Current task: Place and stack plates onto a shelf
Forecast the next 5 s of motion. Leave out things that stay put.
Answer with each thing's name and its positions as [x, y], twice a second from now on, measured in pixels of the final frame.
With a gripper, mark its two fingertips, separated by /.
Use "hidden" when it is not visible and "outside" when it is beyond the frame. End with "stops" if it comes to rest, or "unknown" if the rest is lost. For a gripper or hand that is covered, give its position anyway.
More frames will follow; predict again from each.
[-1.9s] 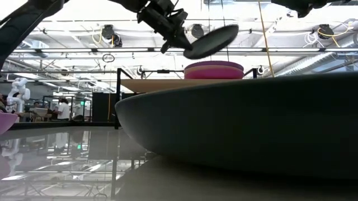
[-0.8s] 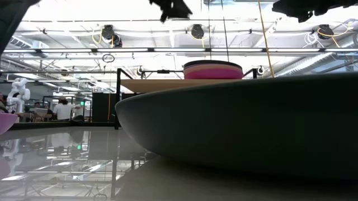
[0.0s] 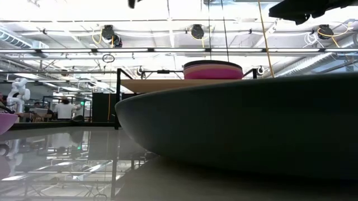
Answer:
beige plate: hidden hidden hidden hidden hidden hidden hidden [269, 77] [224, 25] [195, 36] [166, 47]
robot's left gripper: outside [144, 4]/outside [144, 6]/outside [145, 8]/[144, 2] [145, 8]/[144, 3] [145, 8]/[144, 3] [145, 10]/[145, 4] [145, 9]/[145, 4] outside outside outside
robot's right gripper: [270, 13]/[268, 16] [259, 33]/[256, 35] [302, 100]/[294, 101] [311, 111]/[304, 111] [319, 129]/[312, 128] [318, 131]/[314, 130] [312, 120]/[312, 120] [286, 62]/[286, 62] [238, 4]/[238, 4] [190, 3]/[190, 3] [156, 31]/[156, 31]

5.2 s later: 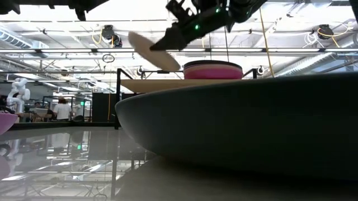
beige plate: [154, 51] [154, 67] [156, 69] [158, 70] [157, 71] stops
robot's left gripper: outside outside outside outside outside [115, 1]/outside [115, 1]/outside [115, 2]/outside [116, 5]/outside [126, 20]/[126, 16] [128, 15]/[127, 10]
robot's right gripper: [152, 46]/[152, 46] [153, 66]/[153, 66] [154, 67]/[154, 67] [156, 69]/[156, 69] [155, 70]/[156, 69] [153, 60]/[155, 59] [153, 37]/[155, 37] [158, 18]/[159, 19] [181, 16]/[178, 19] [214, 19]/[210, 24] [233, 23]/[229, 30]

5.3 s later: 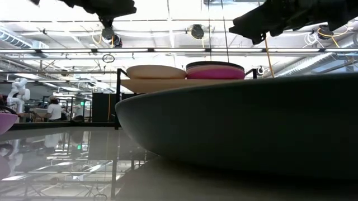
purple plate: [4, 123] [4, 123] [4, 123] [4, 123] [4, 123] [4, 123] [20, 121] [107, 54] [145, 36] [150, 53] [156, 69]
robot's left gripper: [135, 10]/[132, 5] [123, 38]/[117, 32] [84, 60]/[72, 52] [53, 68]/[36, 58] [25, 107]/[5, 103] [15, 128]/outside [29, 119]/[29, 118] [108, 56]/[108, 56] [135, 40]/[135, 40] [147, 51]/[147, 51] [144, 61]/[145, 60]
robot's right gripper: [234, 23]/[229, 30] [234, 26]/[230, 33] [235, 28]/[230, 35] [242, 25]/[236, 32] stops

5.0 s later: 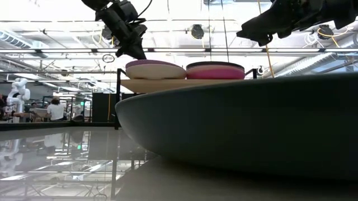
pink plate: hidden hidden hidden hidden hidden hidden hidden hidden hidden [327, 32] [258, 23]
robot's left gripper: [144, 61]/[145, 60] [143, 46]/[146, 42] [138, 24]/[139, 18] [136, 18]/[136, 11] [138, 24]/[139, 17] [139, 26]/[140, 19] [139, 26]/[140, 20] [139, 26]/[140, 20] [139, 26]/[140, 19] [139, 26]/[140, 19] [131, 16]/[132, 9]
robot's right gripper: [242, 28]/[237, 34] [243, 30]/[237, 37] [243, 36]/[238, 43] [248, 48]/[242, 54] [276, 53]/[264, 62] [352, 86]/[326, 97] outside outside outside [329, 81]/[329, 81] [258, 32]/[258, 32]

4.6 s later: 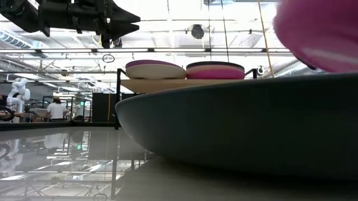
pink plate: [327, 32] [241, 20] [211, 33] [180, 46] [156, 57] [156, 61] [156, 65] stops
dark grey-green plate: [257, 125] [257, 125] [257, 125] [257, 125] [257, 125] [257, 125] [257, 125] [257, 125] [257, 125] [257, 125] [259, 106]
robot's left gripper: [139, 26]/[140, 19] [129, 15]/[129, 8] [124, 9]/[124, 3] [113, 9]/[112, 2] [112, 11]/[111, 4] [117, 19]/[116, 12] [139, 21]/[137, 15] [172, 21]/[167, 18] [167, 37]/[150, 40] [133, 69]/[103, 82] [145, 110]/[115, 129]
robot's right gripper: [312, 67]/[312, 67] [246, 27]/[246, 27] [213, 19]/[213, 19] [180, 47]/[180, 47] [177, 63]/[177, 64] [177, 37]/[179, 42] outside [239, 9]/[235, 15] [249, 20]/[245, 26] [248, 21]/[245, 27] [247, 23]/[244, 29]

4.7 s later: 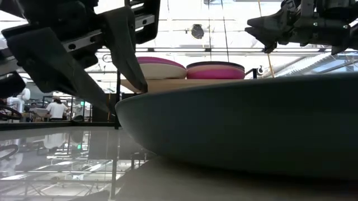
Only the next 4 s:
dark grey-green plate: [257, 125] [261, 93] [232, 56] [184, 25] [158, 38] [155, 53] [157, 55] [157, 61] [157, 63]
robot's left gripper: [137, 84]/[107, 100] [156, 117]/[128, 135] [155, 109]/[155, 109] [151, 34]/[151, 34] [142, 48]/[142, 48] [139, 54]/[138, 55] [141, 52]/[139, 54] [138, 12]/[137, 13] outside
robot's right gripper: [247, 23]/[244, 29] [247, 23]/[244, 29] [247, 23]/[244, 29] [257, 3]/[253, 10] [255, 9]/[252, 15] [255, 11]/[251, 17] [255, 11]/[251, 18] [255, 11]/[252, 18] [256, 16]/[252, 23]

